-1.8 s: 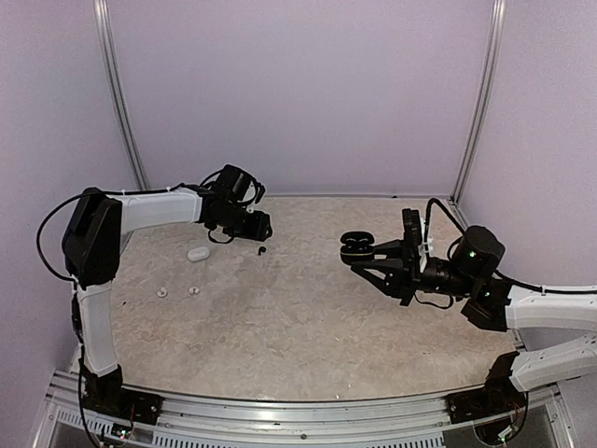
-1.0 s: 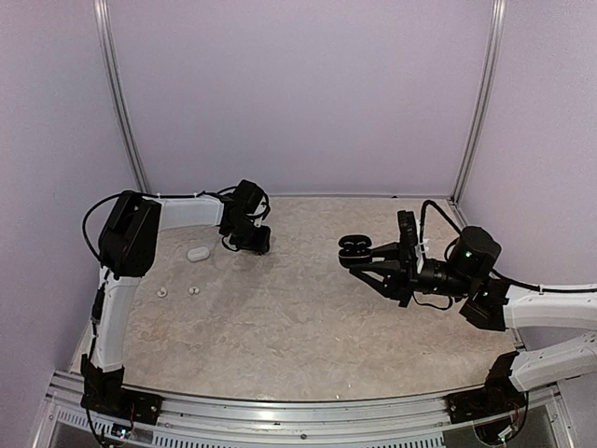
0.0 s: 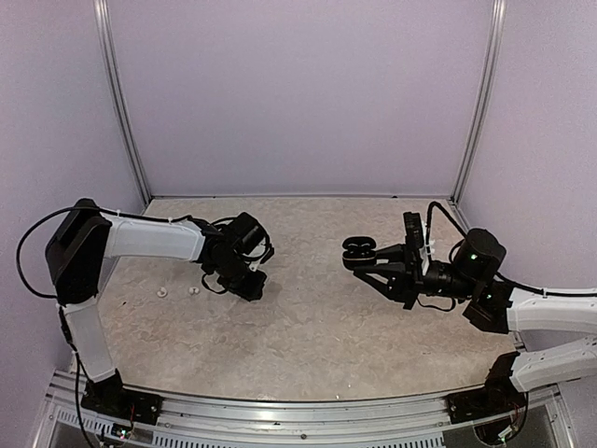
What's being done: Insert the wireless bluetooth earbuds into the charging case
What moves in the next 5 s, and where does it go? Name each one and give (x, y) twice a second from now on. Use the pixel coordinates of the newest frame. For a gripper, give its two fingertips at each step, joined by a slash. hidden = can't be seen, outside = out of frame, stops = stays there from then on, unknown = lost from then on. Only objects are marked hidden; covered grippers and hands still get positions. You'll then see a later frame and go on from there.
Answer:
robot's left gripper: (254, 295)/(259, 297) (243, 349)/(250, 353) (236, 350)/(246, 357) (237, 347)/(248, 358) (237, 349)/(247, 361) (230, 340)/(241, 351) (230, 338)/(243, 349) (231, 344)/(244, 353) (231, 331)/(241, 337) (233, 334)/(241, 339) (232, 339)/(240, 344)

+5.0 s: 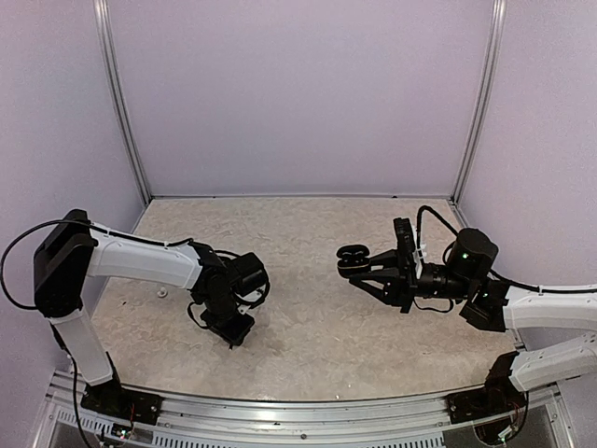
black earbud: (232, 344) (233, 344) (261, 283) (294, 247) (323, 251) hidden hidden hidden hidden hidden hidden
black charging case: (354, 261) (354, 262) (355, 255) (346, 245) (337, 245) (334, 248) (333, 249) (334, 249) (333, 248) (335, 245) (336, 244)
robot's left gripper: (232, 338)/(240, 344) (235, 339)/(240, 343) (262, 271)/(268, 275) (289, 230)/(294, 237) (328, 239)/(334, 247) (337, 236)/(343, 245) (338, 236)/(344, 244) (343, 234)/(348, 241) stops
robot's right gripper: (351, 277)/(352, 267) (351, 277)/(352, 268) (352, 270)/(354, 260) (342, 261)/(344, 251) (331, 263)/(333, 252) (328, 266)/(330, 255) (328, 267)/(330, 256) (327, 267)/(329, 256) (327, 265)/(330, 255) (329, 261)/(332, 251) (331, 258)/(334, 248)

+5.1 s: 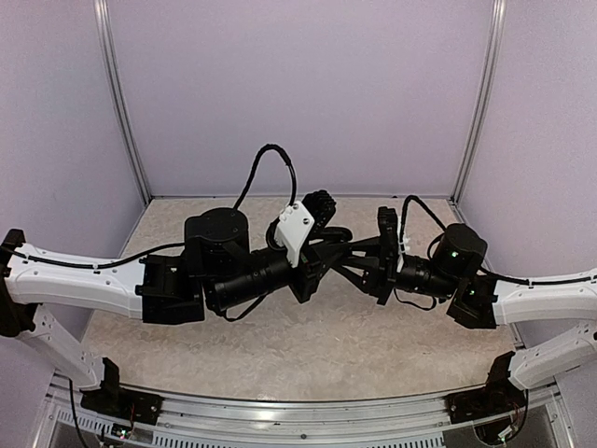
black charging case: (336, 244) (336, 244) (335, 244) (334, 247) (334, 250) (333, 253) (333, 255) (333, 256) (335, 263) (334, 267) (333, 271)
robot's left gripper: (341, 238)/(349, 247) (334, 233)/(349, 253) (317, 208)/(345, 244) (306, 199)/(332, 227) (314, 215)/(338, 243) (315, 220)/(339, 246) (313, 220)/(338, 246) (305, 220)/(329, 260) (313, 240)/(328, 286) (320, 251)/(328, 298) (322, 255)/(326, 302)
robot's right gripper: (330, 260)/(333, 250) (330, 260)/(333, 250) (330, 261)/(333, 251) (329, 264)/(332, 253) (329, 268)/(331, 257) (328, 271)/(330, 260) (328, 273)/(330, 262) (330, 275)/(330, 264) (333, 284)/(331, 271) stops

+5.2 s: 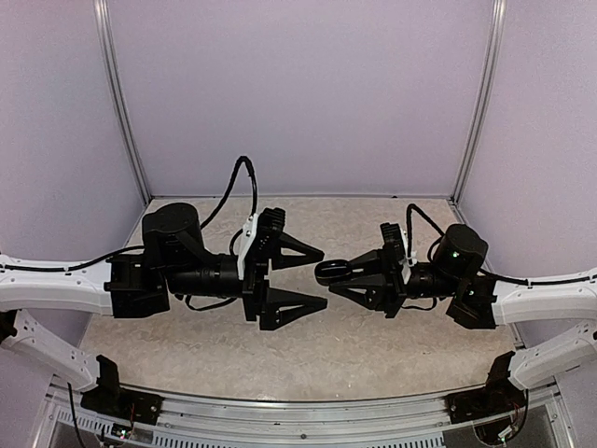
black charging case: (333, 273) (333, 271) (334, 245) (326, 239) (322, 247) (325, 254) stops
white charging case: hidden hidden (198, 254) hidden hidden hidden (198, 254) (198, 254) (198, 254) (206, 253) (213, 252)
robot's left gripper: (322, 256)/(325, 303) (318, 255)/(323, 306) (285, 230)/(305, 269) (237, 212)/(267, 217) (218, 229)/(249, 228) (210, 229)/(241, 225) (195, 220)/(225, 211) (163, 239)/(193, 227) (177, 248)/(207, 245) (190, 254)/(218, 254) (201, 256)/(222, 256)
robot's right gripper: (331, 286)/(330, 274) (330, 284)/(329, 272) (332, 257)/(334, 250) (328, 238)/(331, 235) (321, 255)/(325, 255) (325, 260)/(330, 260) (340, 256)/(352, 255) (353, 237)/(366, 235) stops

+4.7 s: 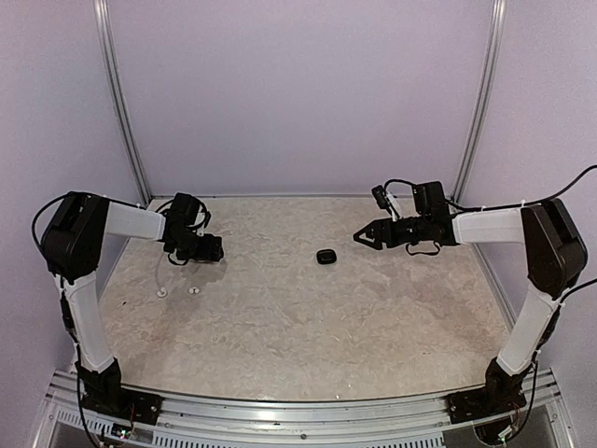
white charging case: (212, 252) (213, 252) (222, 252) (251, 258) (282, 261) (299, 253) (302, 251) (302, 250) (304, 250) (311, 260) (312, 273)
robot's left gripper: (198, 255)/(222, 255) (201, 256)/(221, 257) (211, 258)/(223, 260) (246, 273)/(257, 280) (272, 258)/(282, 273) (282, 248)/(293, 266) (287, 247)/(298, 265) (287, 246)/(298, 265) (276, 243)/(292, 270) (276, 251)/(286, 275) (298, 268)/(304, 287)
robot's right gripper: (356, 237)/(368, 234) (356, 237)/(367, 235) (356, 237)/(368, 234) (360, 246)/(370, 245) (362, 255)/(367, 254) (338, 258)/(338, 251) (315, 252)/(316, 246) (297, 262)/(298, 258) (300, 260)/(301, 256) (314, 271)/(312, 262) (311, 288)/(309, 277)

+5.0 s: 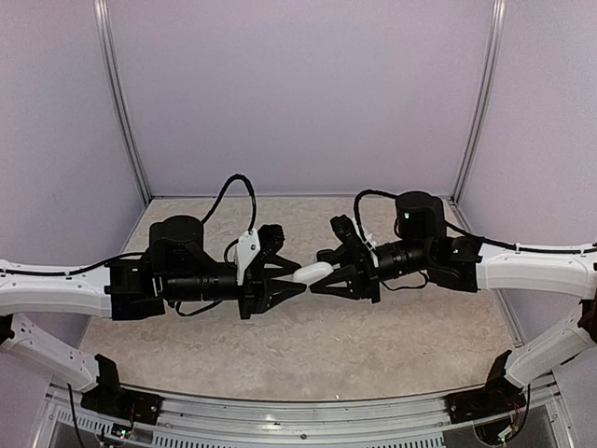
white charging case: (312, 273) (311, 270) (308, 261) (309, 262) (309, 261) (308, 263) (308, 265) (313, 267) stops
robot's left gripper: (299, 269)/(304, 287) (297, 265)/(300, 277) (295, 259)/(298, 271) (296, 261)/(299, 272) (294, 252)/(301, 274) (291, 248)/(299, 269) (274, 225)/(284, 244) (274, 233)/(285, 256) (297, 254)/(302, 273) (307, 255)/(309, 265) (308, 258)/(310, 265)
robot's right gripper: (311, 288)/(309, 277) (311, 288)/(308, 270) (311, 282)/(307, 263) (312, 278)/(308, 263) (312, 275)/(309, 264) (312, 275)/(310, 264) (314, 282)/(311, 271) (318, 283)/(316, 272) stops

